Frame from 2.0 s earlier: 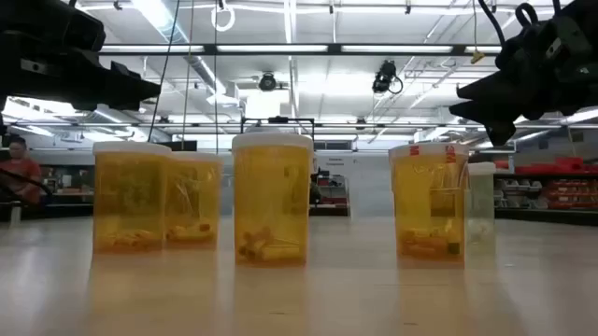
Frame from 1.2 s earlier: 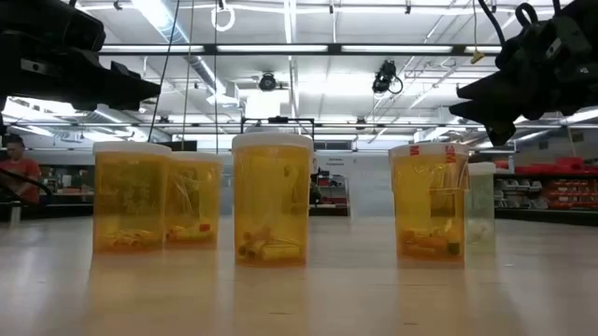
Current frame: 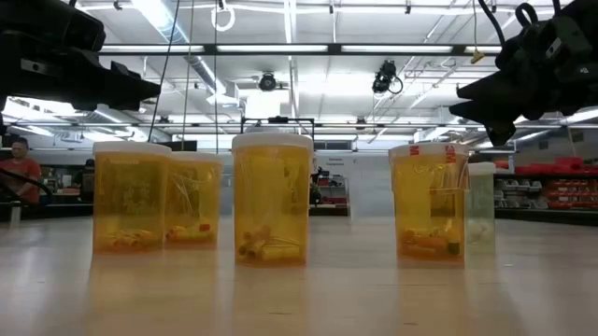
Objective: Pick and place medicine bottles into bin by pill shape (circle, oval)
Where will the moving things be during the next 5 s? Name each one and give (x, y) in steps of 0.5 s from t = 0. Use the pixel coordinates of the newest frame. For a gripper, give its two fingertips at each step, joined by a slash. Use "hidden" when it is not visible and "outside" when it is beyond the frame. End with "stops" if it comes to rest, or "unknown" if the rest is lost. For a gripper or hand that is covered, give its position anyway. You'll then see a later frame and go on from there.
robot's left gripper: (161, 91)/(150, 88) (161, 91)/(150, 88) (161, 91)/(150, 88) (164, 85)/(156, 74) (166, 83)/(161, 71) (165, 83)/(159, 67) (169, 114)/(158, 88) (149, 101)/(132, 59) (123, 111)/(99, 77) (142, 126)/(119, 102) (159, 113)/(156, 88)

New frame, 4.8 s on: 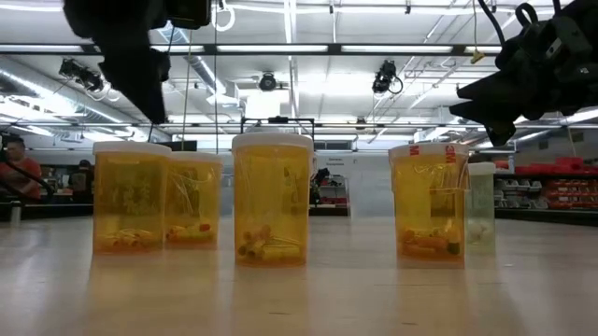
robot's left gripper: (158, 122)/(150, 96) (156, 111)/(158, 90) (139, 125)/(156, 102) (136, 118)/(160, 90) (154, 91)/(179, 59) (157, 120)/(181, 94) (102, 129)/(115, 108) (70, 127)/(79, 92) (83, 158)/(100, 141) (99, 164)/(122, 154) (109, 183)/(136, 181)
robot's right gripper: (456, 96)/(448, 112) (457, 109)/(450, 124) (457, 112)/(450, 126) (457, 112)/(450, 126) (457, 112)/(450, 126) (458, 112)/(450, 126) (458, 113)/(451, 127) (458, 113)/(451, 127) (459, 116)/(452, 130) (460, 120)/(453, 134) (460, 122)/(453, 136)

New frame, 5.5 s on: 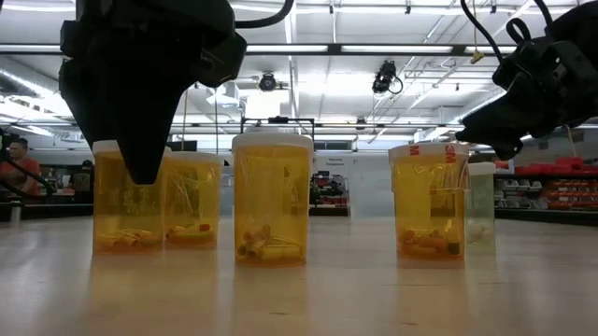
amber pill bottle with white cap: (130, 198) (99, 190) (85, 183) (127, 172) (194, 147) (251, 127) (267, 133) hidden hidden hidden hidden
robot's left gripper: (114, 186)/(141, 186) (102, 186)/(118, 184) (79, 171)/(85, 175) (128, 161)/(133, 165) (193, 132)/(206, 132) (251, 116)/(265, 112) (264, 124)/(278, 121) (262, 146)/(276, 146) (251, 170)/(265, 171) (242, 183)/(258, 185) (239, 186)/(254, 189)

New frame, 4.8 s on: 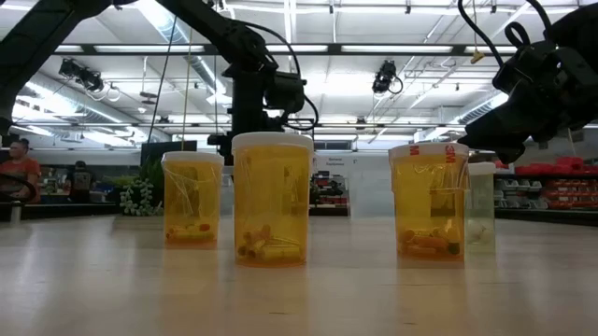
robot's left gripper: (239, 186)/(254, 189) (237, 186)/(254, 189) (235, 183)/(249, 189) (238, 179)/(246, 186) (252, 157)/(256, 163) (270, 132)/(271, 129) (235, 133)/(236, 128) (158, 160)/(141, 158) (168, 174)/(149, 164) (191, 189)/(177, 180) (205, 189)/(200, 181)

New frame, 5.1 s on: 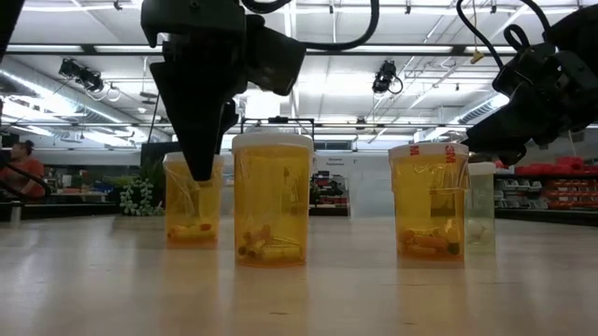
amber pill bottle with clear tape: (193, 199) (183, 188) (242, 133) (260, 136) (279, 139) hidden hidden hidden hidden hidden hidden
robot's left gripper: (206, 189)/(203, 182) (197, 179)/(192, 174) (250, 131)/(254, 119) (281, 124)/(289, 114) (285, 132)/(294, 125) (280, 142)/(290, 138) (280, 164)/(289, 162) (278, 178)/(287, 179) (273, 186)/(283, 188) (268, 161)/(275, 164) (274, 129)/(277, 125)

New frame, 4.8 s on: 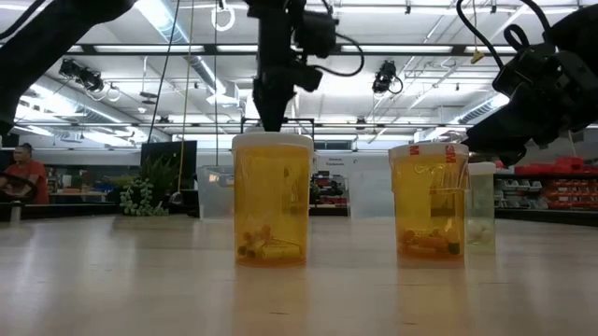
amber pill bottle with 3M tape: (429, 203) (429, 203) (429, 203) (429, 203) (429, 203) (429, 203) (429, 203) (429, 203) (429, 203) (436, 203) (448, 203)
robot's left gripper: (271, 136)/(276, 135) (283, 119)/(286, 112) (348, 106)/(357, 94) (330, 141)/(328, 131) (346, 149)/(338, 139) (367, 121)/(370, 101) (385, 122)/(395, 104) (374, 135)/(380, 122) (360, 169)/(358, 163) (405, 180)/(420, 175) (442, 173)/(474, 169)

